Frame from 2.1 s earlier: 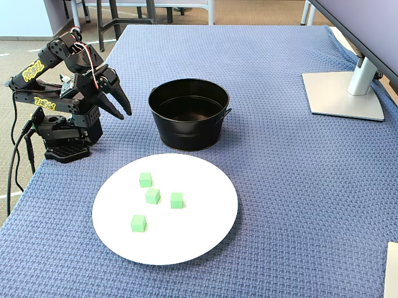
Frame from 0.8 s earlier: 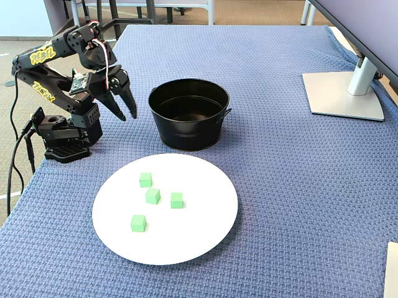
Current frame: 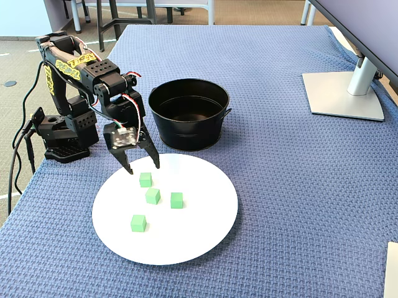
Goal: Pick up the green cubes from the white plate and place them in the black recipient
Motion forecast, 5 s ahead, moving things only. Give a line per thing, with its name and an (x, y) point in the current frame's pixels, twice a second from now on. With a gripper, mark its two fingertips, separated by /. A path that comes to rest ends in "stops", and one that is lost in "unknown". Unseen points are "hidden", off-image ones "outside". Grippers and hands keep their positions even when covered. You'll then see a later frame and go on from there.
green cube: (146, 179) (146, 179) (144, 180) (142, 168) (155, 124) (185, 101) (202, 120) (206, 122) stops
green cube: (152, 196) (152, 196) (152, 196) (152, 196) (152, 196) (152, 196) (152, 196) (152, 196) (152, 196) (149, 196) (145, 187)
gripper: (135, 175)/(150, 172) (134, 186)/(150, 181) (134, 187)/(150, 185) (137, 185)/(139, 185) (150, 121)/(151, 120) (183, 90)/(185, 89) (172, 87)/(191, 77) (148, 164)/(165, 163) (144, 187)/(158, 188) (141, 196)/(153, 198) (142, 197)/(144, 198)

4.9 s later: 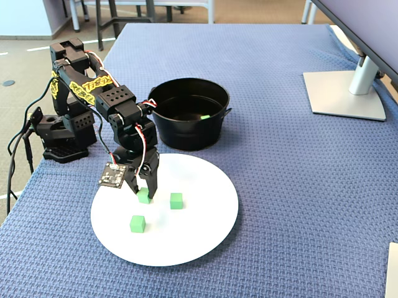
green cube: (144, 196) (150, 155) (178, 85) (179, 100) (180, 116) (180, 125) stops
green cube: (177, 201) (177, 201) (177, 201) (177, 201) (177, 201) (177, 201) (177, 201) (176, 201) (178, 180) (183, 145) (188, 110)
gripper: (141, 196)/(144, 197) (148, 160)/(150, 160) (177, 87)/(178, 86) (172, 87)/(187, 78) (157, 175)/(158, 175) (166, 194)/(184, 192) (169, 200)/(186, 195) (170, 206)/(184, 202) (173, 206)/(176, 206) (158, 144)/(160, 144) (186, 98)/(188, 97)

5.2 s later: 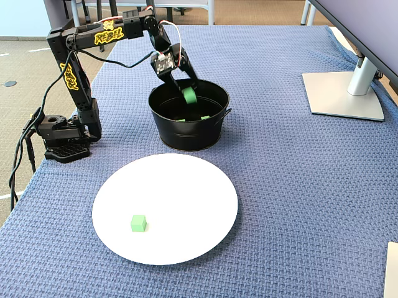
green cube: (139, 223) (139, 223) (139, 223) (139, 223) (139, 223) (138, 223) (132, 224) (130, 200) (148, 124) (173, 107) (182, 122)
gripper: (187, 95)/(193, 92) (164, 114)/(167, 112) (144, 184)/(148, 185) (134, 206)/(154, 206) (128, 216)/(149, 214) (125, 227)/(141, 225) (123, 230)/(129, 229) (123, 223)/(126, 223) (145, 125)/(147, 124) (168, 92)/(170, 91) (167, 96)/(180, 88)

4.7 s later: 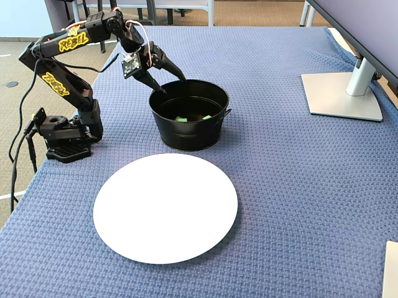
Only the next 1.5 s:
gripper: (168, 94)/(181, 86) (164, 96)/(177, 89) (133, 108)/(140, 102) (125, 132)/(125, 132)

